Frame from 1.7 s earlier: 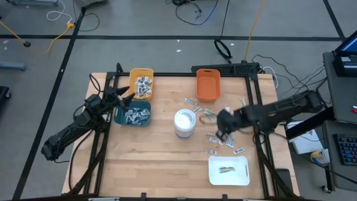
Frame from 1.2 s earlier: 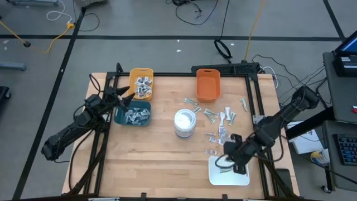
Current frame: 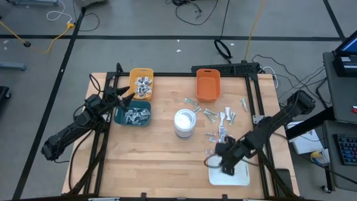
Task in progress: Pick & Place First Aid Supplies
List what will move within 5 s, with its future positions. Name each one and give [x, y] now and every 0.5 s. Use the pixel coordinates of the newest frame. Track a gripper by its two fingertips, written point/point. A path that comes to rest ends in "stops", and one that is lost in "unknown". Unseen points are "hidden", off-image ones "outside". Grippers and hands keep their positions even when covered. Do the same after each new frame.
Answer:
robot's right gripper: [218, 164]/[219, 156] [213, 130]/[218, 126] [224, 105]/[232, 104] [236, 98]/[244, 98] [243, 106]/[251, 105] [244, 108]/[251, 106] [245, 107]/[247, 106] [245, 106]/[245, 106] [245, 104]/[245, 104] [237, 121]/[237, 121] [229, 155]/[229, 155]

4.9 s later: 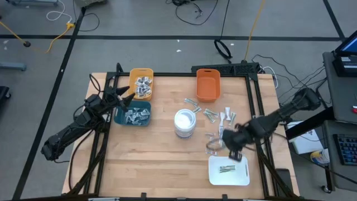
green paper packet: hidden [226, 163] hidden [228, 172] stops
white plastic applicator: [228, 113] [228, 113] [228, 113] [228, 113] [228, 113] [228, 113] [228, 113] [228, 113] [228, 114] [230, 114] [234, 118]
robot's right gripper: [230, 148]/[230, 148] [228, 166]/[228, 166] [228, 168]/[228, 168] [225, 165]/[227, 157] [222, 150]/[225, 143] [224, 114]/[230, 112] [228, 105]/[236, 105] [223, 108]/[229, 108] [224, 109]/[226, 108] [227, 107]/[227, 107] [234, 109]/[234, 109]

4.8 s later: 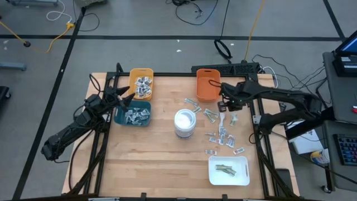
white plastic applicator: [233, 114] [235, 123] hidden hidden hidden [219, 174] stops
robot's right gripper: [231, 108]/[231, 108] [232, 113]/[232, 113] [226, 143]/[226, 143] [224, 165]/[224, 165] [219, 173]/[219, 172] [215, 171]/[216, 162] [212, 154]/[216, 147] [227, 122]/[236, 120] [231, 112]/[240, 113] [228, 116]/[235, 117] [232, 116]/[232, 116]

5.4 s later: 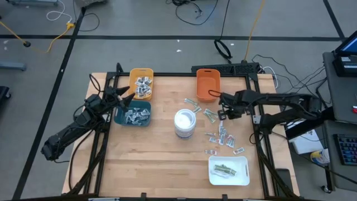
robot's right gripper: [230, 117]/[230, 117] [226, 117]/[226, 117] [225, 137]/[225, 137] [229, 164]/[229, 164] [224, 170]/[224, 170] [223, 172]/[223, 164] [222, 164]/[224, 153] [216, 132]/[224, 126] [220, 112]/[230, 112] [216, 115]/[225, 116] [219, 118]/[224, 119]

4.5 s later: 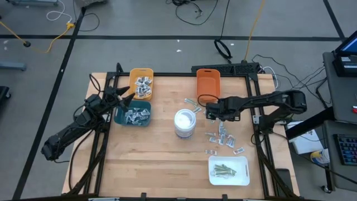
white plastic applicator: [222, 119] [222, 119] [225, 121] hidden hidden hidden hidden hidden hidden hidden [218, 169]
robot's right gripper: [216, 115]/[225, 116] [219, 118]/[224, 119] [223, 120]/[223, 120] [226, 124]/[226, 124] [225, 134]/[225, 134] [231, 160]/[231, 160] [230, 165]/[230, 165] [225, 170]/[226, 167] [226, 166]/[226, 155] [217, 135]/[218, 127] [216, 111]/[218, 105]

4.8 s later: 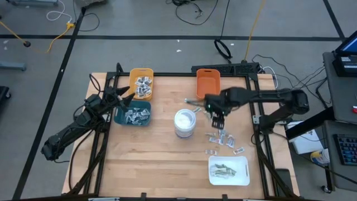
green paper packet: [211, 113] [211, 113] [211, 113] [211, 113] hidden hidden hidden hidden hidden hidden [222, 166]
green paper packet: [209, 117] [209, 117] [209, 117] [212, 117] [217, 117] [219, 118] hidden [219, 118] stops
robot's right gripper: [215, 119]/[217, 111] [213, 112]/[217, 107] [210, 115]/[213, 110] [212, 111]/[212, 111] [222, 114]/[222, 114] [228, 115]/[228, 115] [229, 134]/[229, 134] [230, 161]/[230, 161] [227, 166]/[227, 165] [225, 168]/[225, 165] [225, 170]/[224, 160]

